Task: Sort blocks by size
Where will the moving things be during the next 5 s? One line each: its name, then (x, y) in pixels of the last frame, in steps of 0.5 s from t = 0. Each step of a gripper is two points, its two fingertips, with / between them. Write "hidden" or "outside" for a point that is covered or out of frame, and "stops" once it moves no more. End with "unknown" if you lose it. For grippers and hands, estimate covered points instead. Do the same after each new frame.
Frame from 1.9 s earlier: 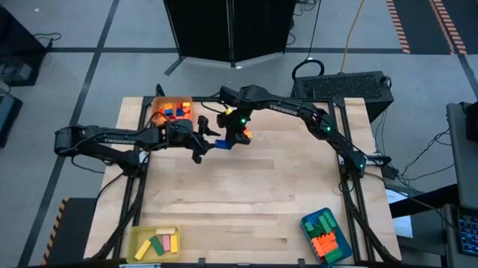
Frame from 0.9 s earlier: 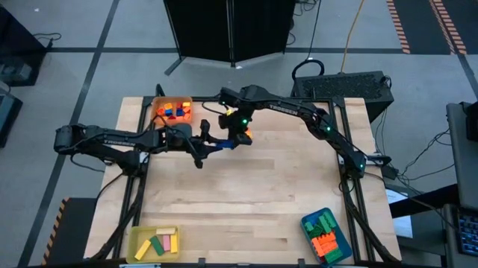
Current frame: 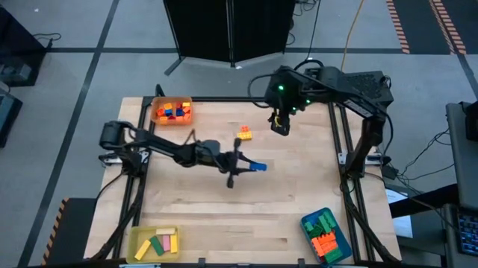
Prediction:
long blue brick: (258, 167) (283, 192) (298, 204) (301, 200) (299, 180) (300, 173) (305, 188) (311, 206) (317, 223) stops
robot's left gripper: (257, 164)/(256, 169) (282, 191)/(280, 195) (304, 208)/(302, 213) (304, 200)/(302, 205) (301, 175)/(299, 179) (299, 171)/(296, 175) (304, 194)/(301, 198) (313, 211)/(309, 215) (319, 223)/(316, 227) (321, 223)/(316, 230) (312, 200)/(307, 206)
robot's right gripper: (269, 121)/(272, 110) (279, 119)/(284, 108) (281, 123)/(286, 111) (290, 135)/(295, 123) (311, 162)/(317, 153) (317, 173)/(322, 164) (311, 145)/(318, 137) (302, 148)/(309, 139) (296, 155)/(303, 146) stops

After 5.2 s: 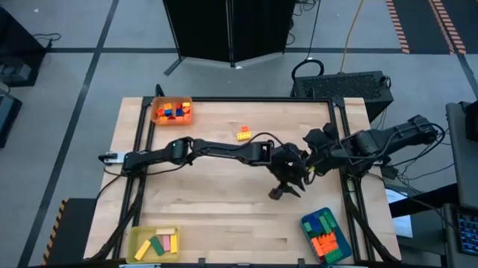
long yellow brick: (244, 136) hidden hidden hidden hidden hidden (244, 136) (244, 136) (245, 137) (252, 147) (262, 161)
robot's left gripper: (305, 191)/(301, 196) (288, 173)/(286, 176) (270, 163)/(269, 166) (256, 151)/(255, 154) (244, 143)/(244, 146) (243, 145)/(243, 148) (238, 132)/(240, 140) (239, 132)/(241, 144) (240, 134)/(241, 140) (245, 143)/(245, 149) (261, 160)/(260, 166)
robot's right gripper: (295, 149)/(303, 140) (301, 137)/(308, 128) (302, 135)/(310, 125) (305, 130)/(313, 120) (303, 136)/(311, 127) (299, 140)/(307, 131) (298, 140)/(306, 131) (298, 140)/(305, 131) (296, 142)/(303, 133) (282, 158)/(287, 149) (275, 168)/(277, 157)

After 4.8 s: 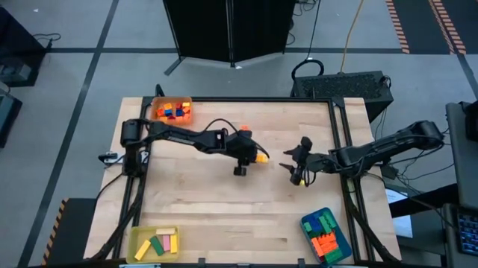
long yellow brick: (260, 158) (265, 165) (267, 166) (271, 170) (288, 187) (311, 210) (323, 231) (325, 237) (325, 239) (327, 240) (329, 241)
robot's left gripper: (256, 153)/(255, 159) (262, 162)/(261, 169) (264, 162)/(263, 169) (263, 162)/(262, 170) (246, 152)/(245, 164) (243, 150)/(242, 163) (248, 163)/(246, 175) stops
robot's right gripper: (280, 163)/(284, 153) (271, 177)/(272, 164) (268, 173)/(269, 164) (269, 173)/(269, 167) (290, 191)/(290, 185) (314, 212)/(315, 206) (329, 240)/(330, 234) (331, 243)/(336, 233) (312, 218)/(316, 209) (294, 228)/(297, 218) (300, 228)/(304, 219)

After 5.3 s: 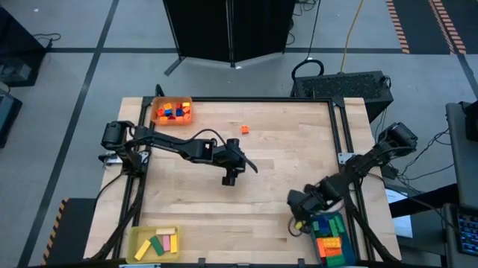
robot's left gripper: (245, 159)/(244, 171) (234, 141)/(235, 152) (239, 119)/(242, 129) (242, 125)/(245, 134) (243, 125)/(246, 134) (244, 124)/(247, 133) (241, 121)/(245, 129) (243, 121)/(247, 129) (241, 121)/(245, 130) (240, 126)/(243, 135) (246, 125)/(246, 135)
robot's right gripper: (299, 222)/(302, 213) (264, 175)/(268, 167) (263, 156)/(269, 149) (265, 158)/(269, 150) (265, 159)/(269, 151) (265, 161)/(269, 153) (265, 161)/(269, 153) (265, 163)/(269, 155) stops

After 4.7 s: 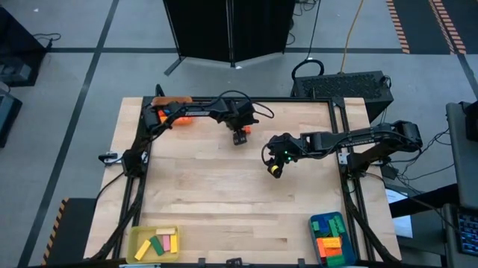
robot's left gripper: (240, 125)/(242, 135) (245, 125)/(246, 135) (235, 128)/(235, 138) (222, 125)/(223, 131) (222, 131)/(223, 138) stops
robot's right gripper: (265, 163)/(269, 155) (265, 166)/(269, 158) (265, 152)/(270, 145) (261, 132)/(261, 132) (255, 130)/(255, 130) (251, 127)/(251, 127) (253, 124)/(253, 124) stops

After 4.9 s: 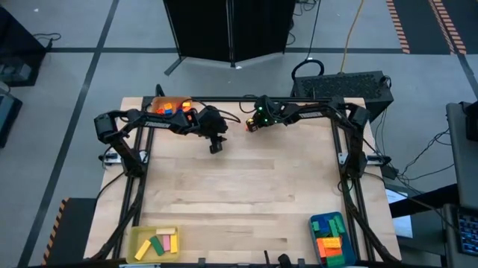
small orange brick: (249, 128) (245, 130) (232, 141) (232, 141) (231, 143) (230, 144) (217, 137) (200, 117) hidden hidden hidden
robot's left gripper: (225, 133)/(226, 139) (224, 133)/(226, 139) (222, 134)/(223, 140) (231, 131)/(230, 145) (234, 136)/(232, 151) (231, 140)/(230, 149) (219, 134)/(220, 140) (201, 114)/(203, 120) (178, 95)/(182, 99) (172, 100)/(178, 104) (177, 101)/(183, 106)
robot's right gripper: (255, 120)/(255, 120) (251, 124)/(251, 124) (241, 143)/(241, 143) (246, 144)/(246, 144) (248, 145)/(248, 145) (248, 147)/(248, 147) (245, 144)/(245, 144) (248, 132)/(248, 132) (250, 128)/(250, 128) stops

